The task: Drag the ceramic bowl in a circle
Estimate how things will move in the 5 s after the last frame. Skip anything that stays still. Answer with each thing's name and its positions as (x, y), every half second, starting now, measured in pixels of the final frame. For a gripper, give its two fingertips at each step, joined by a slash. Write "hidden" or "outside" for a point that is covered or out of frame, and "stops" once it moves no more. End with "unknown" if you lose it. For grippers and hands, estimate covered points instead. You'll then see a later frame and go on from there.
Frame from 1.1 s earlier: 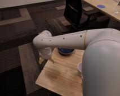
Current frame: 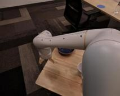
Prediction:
robot's right gripper: (42, 63)/(54, 62) (42, 63)/(54, 62) (42, 63)/(54, 61) (47, 57)/(58, 55) (53, 52)/(63, 50) (53, 52)/(63, 50) (55, 51)/(64, 48) (54, 45)/(63, 43) (61, 42)/(69, 40) (71, 42)/(79, 40) (72, 43)/(81, 41)

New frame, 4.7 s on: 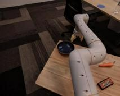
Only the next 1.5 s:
robot's right gripper: (72, 42)/(81, 40) (70, 46)/(79, 43) (65, 68)/(75, 63) (55, 56)/(63, 50)

